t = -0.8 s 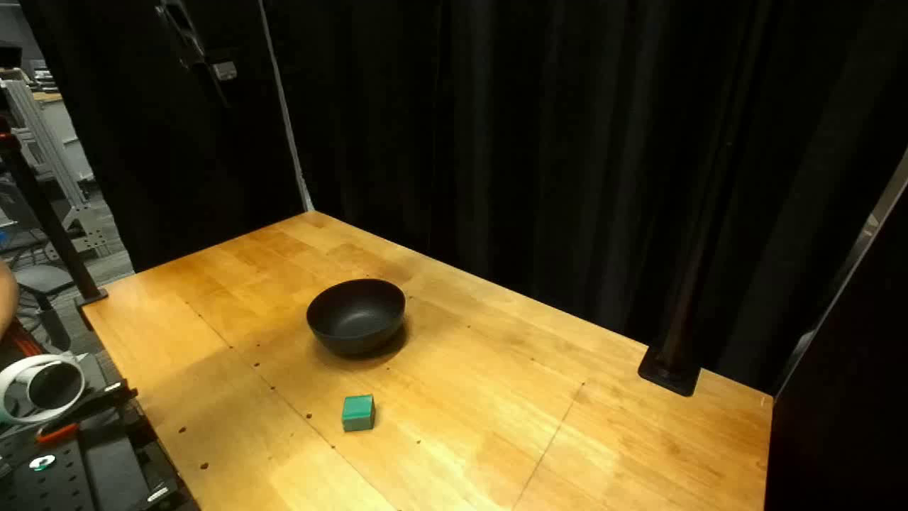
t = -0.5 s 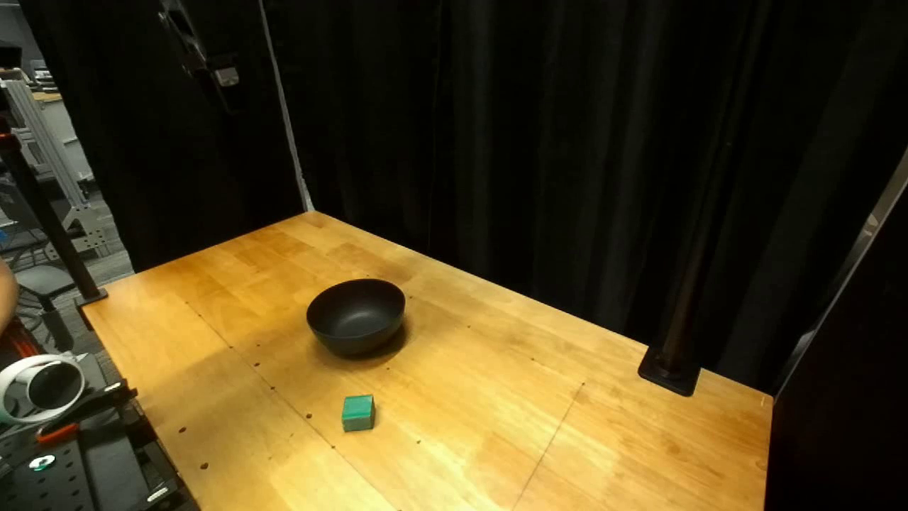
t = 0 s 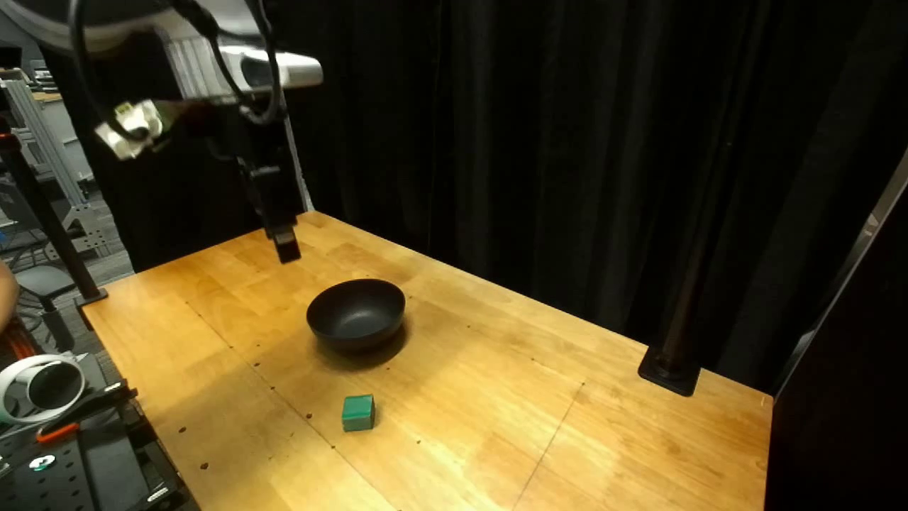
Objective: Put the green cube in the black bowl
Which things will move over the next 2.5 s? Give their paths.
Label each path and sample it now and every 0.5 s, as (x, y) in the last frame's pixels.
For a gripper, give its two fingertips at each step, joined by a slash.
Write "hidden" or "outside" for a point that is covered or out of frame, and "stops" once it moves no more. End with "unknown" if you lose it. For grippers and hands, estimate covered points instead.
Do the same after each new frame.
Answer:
green cube: (357, 413) (357, 413) (357, 413) (357, 413) (367, 389) (327, 291)
gripper: (293, 260)/(279, 240) (310, 394)/(304, 353) (329, 433)/(331, 385) (370, 428)/(370, 396) (384, 414)/(385, 391) (338, 302)/(343, 283)

